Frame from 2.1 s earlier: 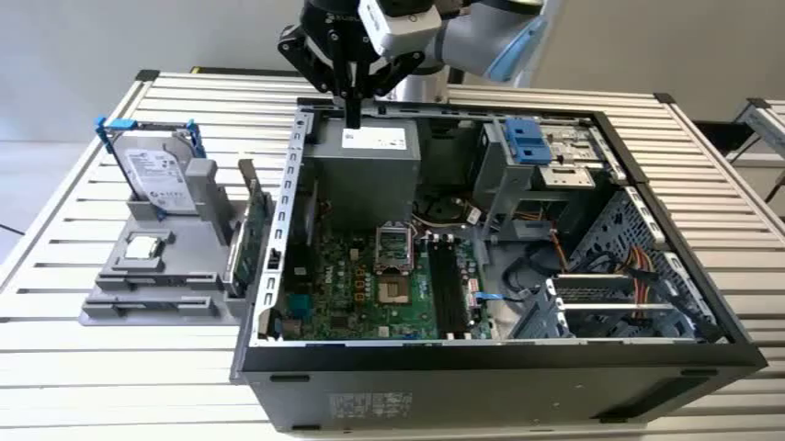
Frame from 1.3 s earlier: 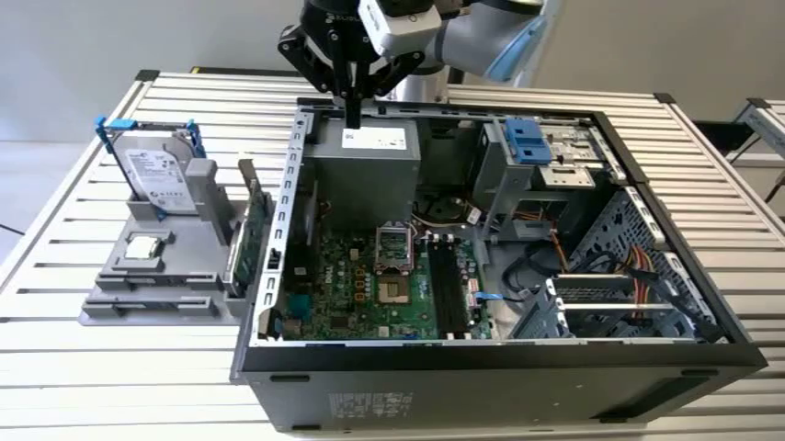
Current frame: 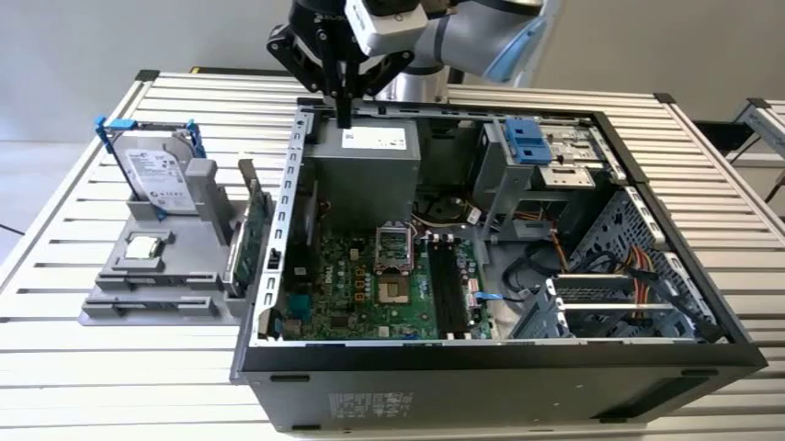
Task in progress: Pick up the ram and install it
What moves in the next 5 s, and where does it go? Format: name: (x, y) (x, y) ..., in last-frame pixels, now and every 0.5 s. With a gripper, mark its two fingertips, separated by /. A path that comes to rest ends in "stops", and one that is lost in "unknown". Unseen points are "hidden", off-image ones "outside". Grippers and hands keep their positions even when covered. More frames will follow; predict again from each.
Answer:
gripper: (345, 123)/(345, 123) (340, 123)/(340, 123) (336, 123)/(336, 123) (335, 123)/(335, 123) (334, 123)/(334, 123) (332, 123)/(332, 123) (331, 123)/(331, 123) (329, 123)/(329, 123) (327, 123)/(327, 123) (324, 123)/(324, 123) (320, 123)/(320, 123)

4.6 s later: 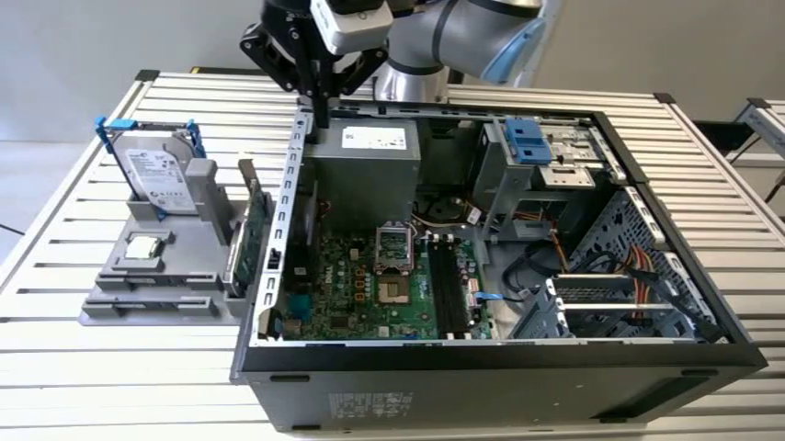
gripper: (323, 123)/(323, 123) (319, 123)/(319, 123) (315, 122)/(315, 122) (311, 122)/(311, 122) (307, 122)/(307, 122) (302, 122)/(302, 122) (298, 122)/(298, 122) (296, 122)/(296, 122) (294, 122)/(294, 122) (291, 122)/(291, 122) (288, 122)/(288, 122)

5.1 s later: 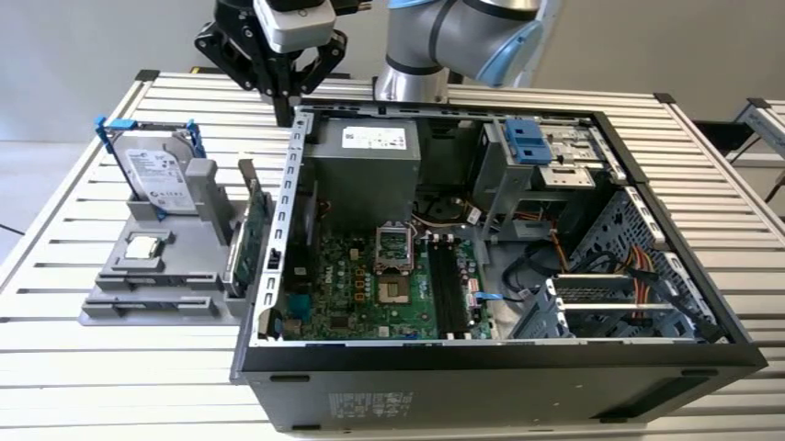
gripper: (287, 122)/(287, 122) (283, 122)/(283, 122) (280, 121)/(280, 121) (276, 121)/(276, 121) (272, 121)/(272, 121) (269, 121)/(269, 121) (265, 121)/(265, 121) (260, 121)/(260, 121) (256, 121)/(256, 121) (251, 121)/(251, 121) (245, 121)/(245, 121)

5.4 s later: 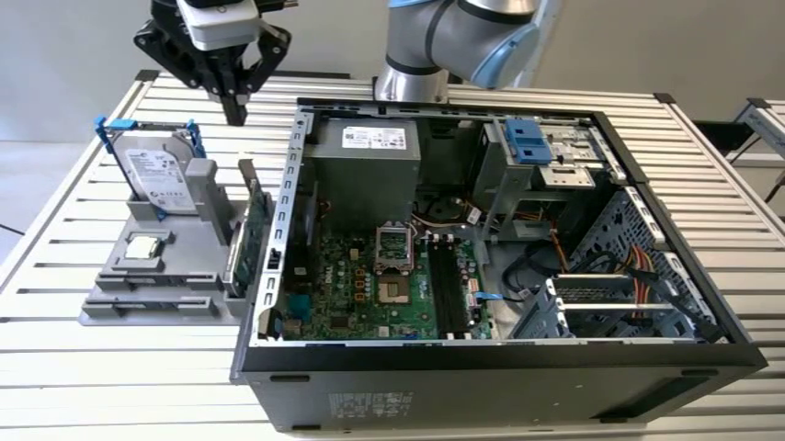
gripper: (239, 120)/(239, 120) (229, 120)/(229, 120) (219, 120)/(219, 120) (213, 120)/(213, 120) (208, 120)/(208, 120) (204, 120)/(204, 120) (200, 120)/(200, 120) (197, 119)/(197, 119) (194, 119)/(194, 119) stops

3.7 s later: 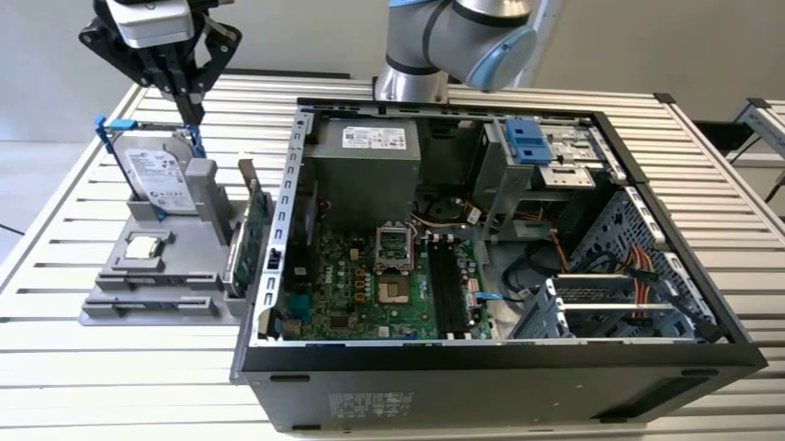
gripper: (196, 119)/(196, 119) (193, 119)/(193, 119) (190, 119)/(190, 119) (187, 119)/(187, 119) (184, 119)/(184, 119) (181, 119)/(181, 119) (179, 119)/(179, 119) (176, 119)/(176, 119) (173, 119)/(173, 119) (166, 119)/(166, 119) (156, 118)/(156, 118)

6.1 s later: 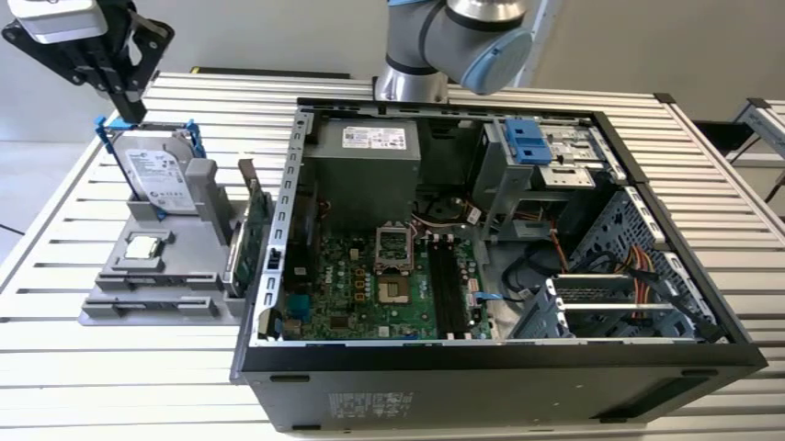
gripper: (136, 118)/(136, 118) (128, 118)/(128, 118) (126, 118)/(126, 118) (125, 119)/(125, 119) (123, 123)/(123, 123) (120, 127)/(120, 127) (118, 130)/(118, 130) (114, 134)/(114, 134) (111, 139)/(111, 139) (107, 143)/(107, 143) (103, 148)/(103, 148)

